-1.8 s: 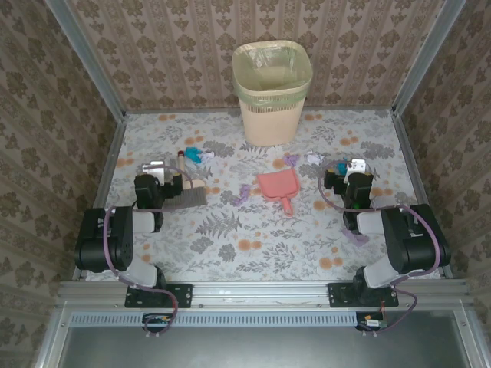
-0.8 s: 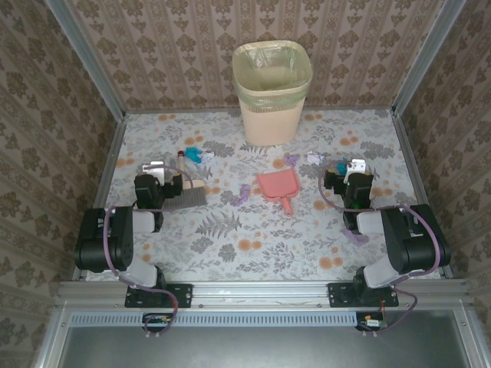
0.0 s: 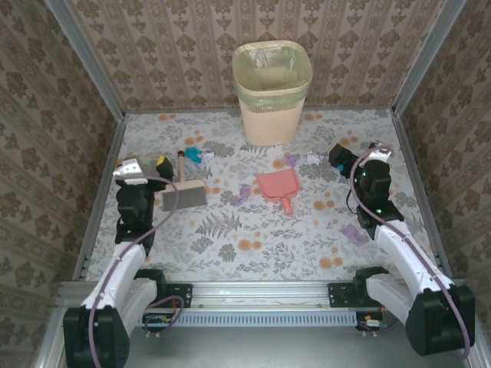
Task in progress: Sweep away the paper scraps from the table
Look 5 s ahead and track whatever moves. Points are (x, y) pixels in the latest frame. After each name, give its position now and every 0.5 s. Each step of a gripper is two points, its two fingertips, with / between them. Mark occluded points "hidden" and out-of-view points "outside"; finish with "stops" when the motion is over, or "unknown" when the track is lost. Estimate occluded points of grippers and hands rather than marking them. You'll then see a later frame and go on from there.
beige hand brush: (183, 189) (183, 189) (183, 189) (183, 189) (183, 189) (192, 194) (214, 208) (235, 222) (243, 231) stops
robot's left gripper: (132, 164)/(160, 157) (143, 167)/(167, 157) (173, 171)/(191, 166) (176, 173)/(190, 169) (175, 174)/(187, 172) (179, 173)/(183, 172) (185, 167)/(190, 167) (251, 193)/(254, 197) (260, 212)/(262, 217) stops
robot's right gripper: (339, 146)/(363, 157) (284, 175)/(306, 180) (267, 199)/(287, 196) (267, 199)/(287, 196) (267, 199)/(287, 196) (267, 199)/(287, 196) (267, 199)/(288, 196) (282, 175)/(298, 181) (275, 187)/(286, 194) (274, 197)/(281, 202) (272, 206)/(277, 209)

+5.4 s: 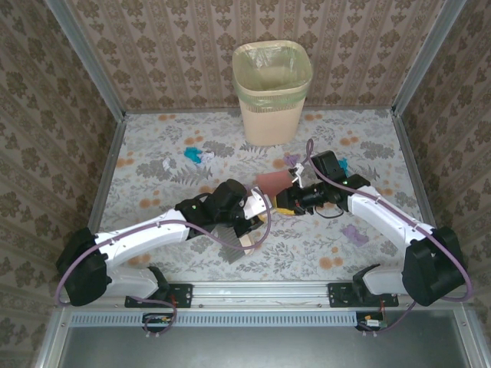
beige hand brush: (242, 233) (232, 207) (260, 185) (279, 170) (284, 166) (287, 161) (281, 155) (250, 151) (225, 165) (210, 174) (209, 175)
robot's left gripper: (260, 215)/(262, 219) (251, 186)/(266, 204) (240, 185)/(256, 187) (270, 196)/(283, 192) (298, 192)/(305, 185) (294, 175)/(299, 169) (296, 169)/(298, 165) (258, 165)/(260, 161) (227, 178)/(229, 174) (222, 184)/(223, 179) (220, 187)/(221, 182)
robot's right gripper: (272, 208)/(275, 210) (276, 194)/(279, 197) (295, 184)/(297, 187) (314, 184)/(316, 187) (313, 185)/(314, 188) (311, 183)/(311, 186) (312, 180)/(313, 184) (295, 180)/(310, 183) (254, 203)/(271, 189) (238, 197)/(248, 185) (235, 192)/(243, 183)

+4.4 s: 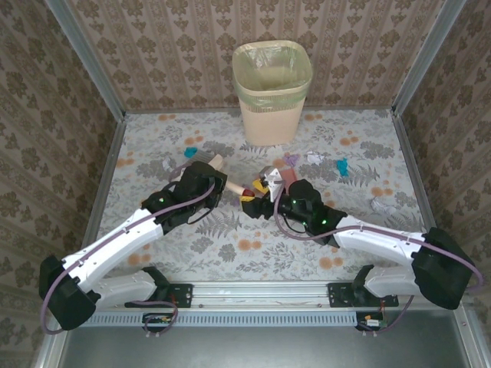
beige hand brush: (210, 173) (210, 175) (209, 177) (209, 178) (209, 177) (219, 173) (267, 163) (319, 160) (355, 159) stops
robot's left gripper: (222, 183)/(223, 178) (220, 186)/(222, 181) (221, 187)/(222, 183) (221, 187)/(222, 182) (222, 187)/(223, 182) (227, 186)/(237, 162) (245, 166)/(266, 167) (247, 190)/(274, 198) (275, 200)/(299, 207) (277, 210)/(296, 214) (278, 214)/(283, 215)
robot's right gripper: (240, 198)/(253, 184) (235, 193)/(244, 183) (234, 196)/(243, 186) (236, 195)/(242, 188) (236, 194)/(240, 189) (247, 191)/(252, 187) (291, 178)/(297, 177) (340, 172)/(346, 174) (359, 182)/(366, 185) stops

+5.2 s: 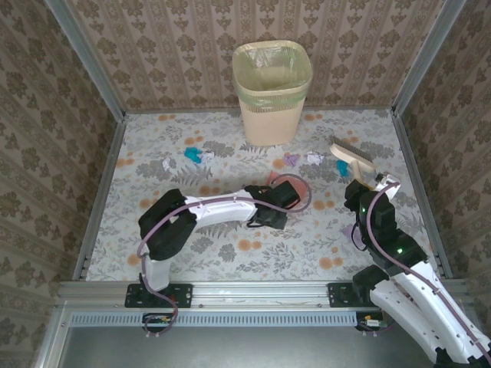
beige hand brush: (352, 158) (351, 158) (350, 159) (350, 159) (349, 159) (347, 159) (347, 159) (347, 159) (346, 159) (341, 160) (315, 164)
pink dustpan: (285, 191) (289, 202) (291, 209) (288, 209) (288, 209) (288, 209) (288, 203) (286, 189) (265, 185) (243, 184) (227, 187)
robot's left gripper: (272, 219)/(278, 220) (269, 227)/(273, 230) (262, 220)/(278, 235) (263, 223)/(277, 238) (269, 223)/(281, 236) (270, 223)/(280, 232) (274, 227)/(277, 230) (269, 213)/(272, 216) (242, 204)/(246, 205) (228, 201)/(233, 202) (210, 205)/(215, 205)
robot's right gripper: (356, 181)/(362, 184) (353, 181)/(359, 185) (353, 181)/(359, 184) (352, 181)/(358, 184) (351, 181)/(357, 184) (350, 180)/(356, 183) (350, 180)/(356, 183) (350, 180)/(356, 183) (350, 180)/(356, 183) (346, 181)/(353, 184) (329, 178)/(335, 180)

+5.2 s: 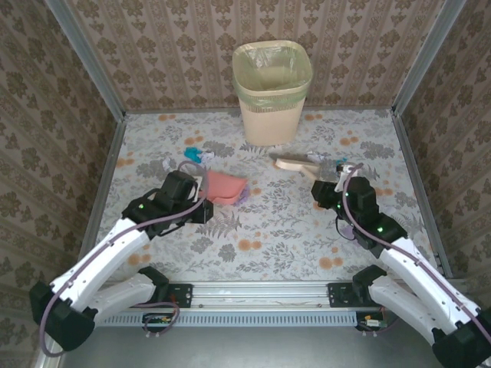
beige hand brush: (299, 166) (274, 170) (266, 177) (263, 188) (264, 187) (254, 186) (257, 192) (284, 173) (329, 162) stops
pink dustpan: (222, 189) (226, 208) (230, 220) (231, 214) (232, 211) (231, 209) (231, 207) (232, 205) (236, 192) (254, 148) (271, 106)
purple paper scrap: (243, 194) (243, 194) (243, 194) (241, 197) (240, 198) (239, 199) (238, 203) (236, 209) (242, 195) (258, 154) (270, 112)
robot's left gripper: (205, 209)/(210, 209) (211, 234)/(216, 235) (212, 236)/(217, 238) (217, 230)/(222, 231) (216, 228)/(221, 229) (215, 227)/(220, 228) (216, 226)/(221, 227) (217, 224)/(222, 226) (218, 214)/(223, 215) (231, 178)/(236, 179) (255, 127)/(261, 128)
robot's right gripper: (315, 182)/(321, 183) (294, 180)/(300, 179) (280, 185)/(287, 183) (277, 199)/(283, 197) (281, 190)/(288, 188) (268, 188)/(275, 186) (273, 198)/(279, 195) (298, 189)/(305, 187) (334, 185)/(341, 187) (335, 188)/(342, 189) (334, 189)/(341, 191)

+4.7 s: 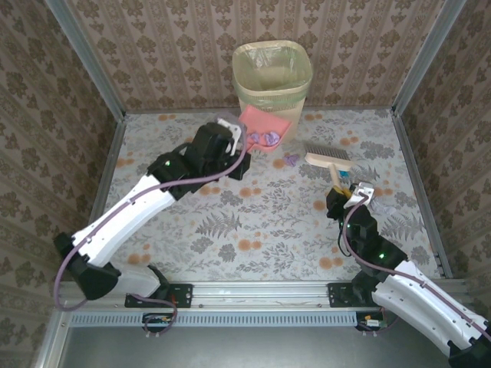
beige hand brush: (329, 162) (326, 163) (324, 165) (323, 167) (323, 167) (322, 167) (321, 167) (321, 167) (321, 167) (318, 164) (302, 163)
pink dustpan: (262, 130) (276, 89) (283, 57) (284, 53) (284, 52) (282, 44) (282, 39) (291, 30) (272, 75) (239, 155) (210, 188)
purple paper scrap: (264, 138) (274, 95) (274, 62) (272, 60) (274, 62) (272, 61) hidden hidden hidden hidden hidden
robot's left gripper: (241, 157)/(246, 158) (262, 104)/(267, 105) (268, 85)/(272, 82) (274, 76)/(276, 72) (277, 80)/(278, 75) (276, 71)/(276, 66) (277, 68)/(277, 63) (282, 64)/(283, 60) (255, 105)/(257, 104) (216, 182)/(221, 183) (197, 215)/(202, 216)
robot's right gripper: (334, 187)/(341, 189) (333, 189)/(340, 190) (330, 190)/(337, 191) (328, 191)/(335, 192) (328, 191)/(335, 191) (327, 190)/(334, 191) (327, 190)/(334, 191) (327, 190)/(334, 191) (327, 190)/(334, 191) (327, 188)/(334, 189) (316, 188)/(323, 188)

